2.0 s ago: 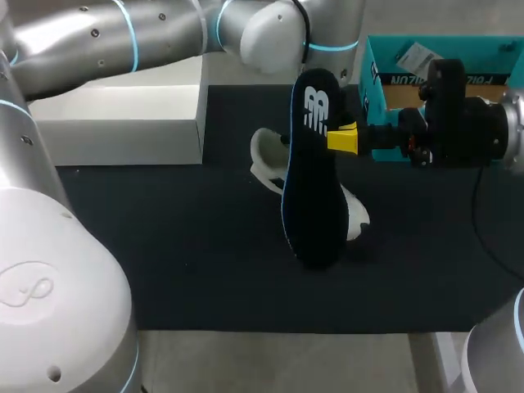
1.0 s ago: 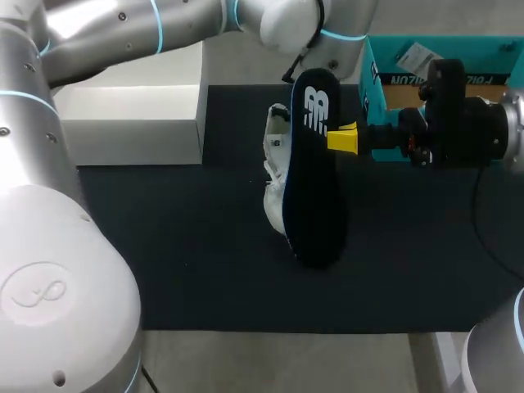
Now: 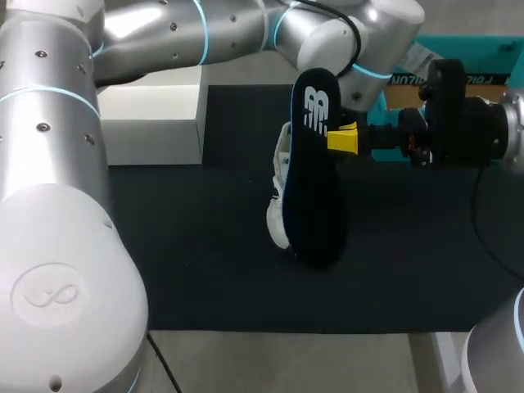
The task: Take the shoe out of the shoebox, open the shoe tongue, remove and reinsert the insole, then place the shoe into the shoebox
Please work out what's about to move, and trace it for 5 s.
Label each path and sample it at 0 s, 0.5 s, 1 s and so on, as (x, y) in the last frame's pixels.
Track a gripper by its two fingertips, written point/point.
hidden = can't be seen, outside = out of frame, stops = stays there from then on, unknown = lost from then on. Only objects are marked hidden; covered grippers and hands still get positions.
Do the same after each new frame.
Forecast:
white sneaker: (294, 187) (289, 191) stops
black and blue insole: (315, 172) (315, 172) (315, 172) (315, 172) (315, 172) (327, 160) (357, 129) (378, 92) (383, 68) (392, 55) (406, 40)
left gripper: (294, 162)/(313, 165) (292, 161)/(322, 168) (289, 156)/(330, 162) (288, 139)/(335, 138) (290, 109)/(339, 108) (291, 87)/(337, 80) (291, 76)/(327, 56) (289, 75)/(318, 47) (288, 76)/(315, 47) (295, 68)/(320, 37) (307, 54)/(328, 18)
right gripper: (327, 140)/(329, 137) (327, 140)/(329, 137) (327, 140)/(329, 137) (327, 140)/(329, 137) (327, 140)/(329, 137) (341, 127)/(342, 125) (373, 95)/(374, 96) (394, 54)/(395, 57) (397, 29)/(398, 32) (404, 17)/(404, 21) (417, 5)/(418, 9)

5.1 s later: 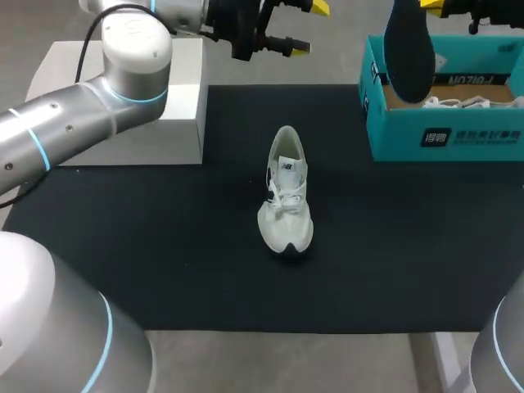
black and blue insole: (409, 38) (406, 26) (387, 25) (378, 23) (373, 25) (366, 24) (342, 20) (334, 19) (328, 19) (320, 22) (317, 22)
left gripper: (309, 52)/(329, 15) (334, 58)/(346, 14) (358, 58)/(369, 16) (363, 55)/(372, 34) (372, 50)/(376, 43) (368, 44)/(370, 40) (345, 35)/(346, 31) (336, 28)/(337, 24) (329, 25)/(329, 21) (322, 29)/(323, 25) (320, 26)/(320, 25)
right gripper: (420, 2)/(421, 7) (413, 0)/(415, 0) (394, 0)/(395, 0) (385, 0)/(387, 0) (380, 0)/(382, 1) (378, 0)/(380, 4) (377, 0)/(378, 12) (372, 0)/(372, 24) (367, 5)/(366, 44) (366, 16)/(365, 59) (365, 20)/(364, 65)

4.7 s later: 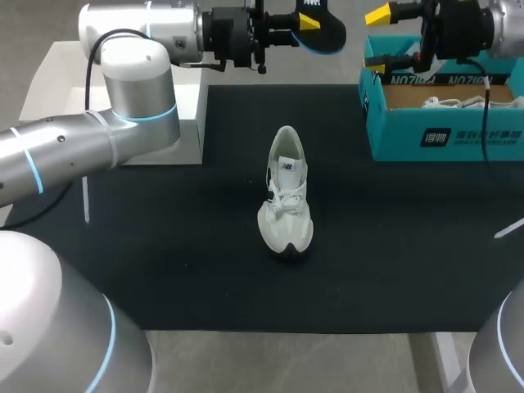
black and blue insole: (317, 23) (318, 21) (319, 19) (317, 20) (311, 25) (309, 32) (305, 38) (305, 41) (308, 53) (308, 61) (307, 62)
left gripper: (319, 30)/(320, 27) (320, 24)/(320, 23) (320, 17)/(320, 19) (319, 9)/(318, 13) (315, 0)/(315, 3) (315, 0)/(315, 2) (309, 6)/(309, 9) (310, 10)/(310, 13) (312, 28)/(311, 31) (311, 34)/(310, 37) (310, 35)/(309, 39)
right gripper: (365, 20)/(364, 65) (365, 20)/(364, 65) (365, 20)/(364, 65) (365, 20)/(364, 65) (365, 20)/(364, 65) (365, 20)/(364, 65) (365, 20)/(364, 65) (365, 20)/(364, 65) (362, 18)/(364, 63) (347, 11)/(364, 55) (333, 17)/(364, 53)

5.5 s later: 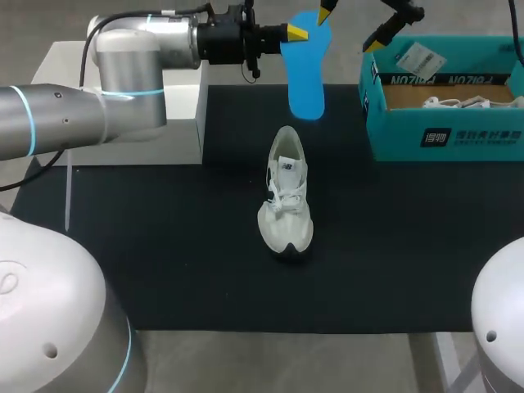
black and blue insole: (306, 63) (305, 64) (302, 67) (299, 70) stops
right gripper: (318, 24)/(364, 52) (274, 26)/(326, 46) (269, 28)/(323, 38) (263, 30)/(320, 31) (262, 30)/(319, 30) (261, 27)/(318, 28) (271, 21)/(326, 28) (302, 18)/(353, 38) (318, 19)/(355, 52) (329, 28)/(350, 67) (338, 38)/(346, 80)

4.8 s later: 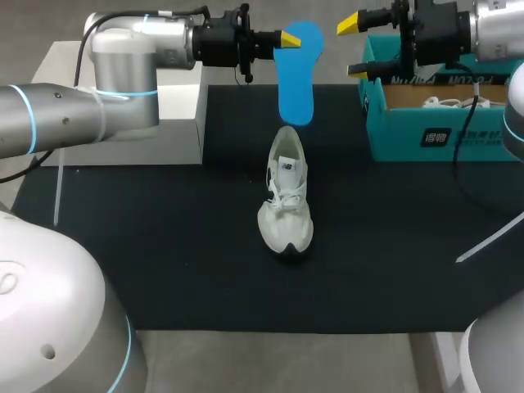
black and blue insole: (298, 70) (298, 70) (295, 61) (291, 52) (290, 43) (290, 34) (290, 37) (290, 44) (292, 46) (297, 42) (301, 40)
left gripper: (302, 44)/(301, 47) (302, 44)/(301, 47) (298, 37)/(297, 40) (294, 30)/(293, 33) (291, 26)/(291, 29) (290, 24)/(289, 28) (289, 34)/(289, 35) (289, 46)/(289, 44) (291, 54)/(291, 50) (297, 54)/(298, 51) (302, 55)/(303, 52)
right gripper: (337, 32)/(347, 74) (338, 47)/(345, 88) (339, 47)/(345, 89) (339, 47)/(346, 89) (339, 47)/(346, 89) (339, 47)/(346, 89) (339, 47)/(346, 89) (339, 47)/(346, 89) (336, 48)/(343, 86) (329, 49)/(335, 78) (323, 51)/(327, 73)

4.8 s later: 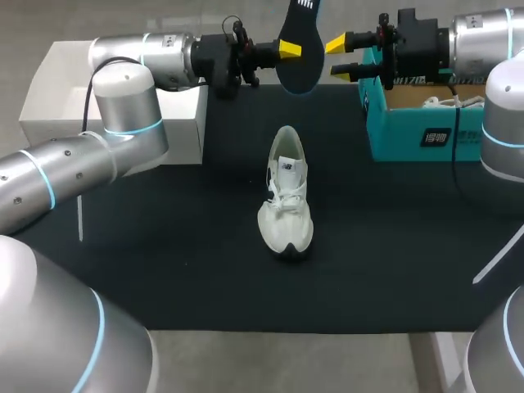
black and blue insole: (300, 40) (305, 40) (308, 40) (311, 39) (314, 35) (311, 31) (307, 29) (300, 42) (298, 56) (299, 65) (297, 72)
left gripper: (300, 55)/(301, 52) (305, 54)/(305, 51) (307, 53)/(308, 50) (299, 63)/(300, 40) (269, 70)/(270, 32) (236, 71)/(238, 29) (224, 70)/(227, 28) stops
right gripper: (325, 50)/(331, 74) (317, 50)/(323, 69) (313, 53)/(316, 62) (316, 53)/(317, 57) (319, 46)/(320, 50) (317, 38)/(318, 42) (313, 37)/(314, 40) (304, 59)/(305, 62) (300, 80)/(301, 82) (301, 88)/(301, 91) (300, 96)/(300, 99)

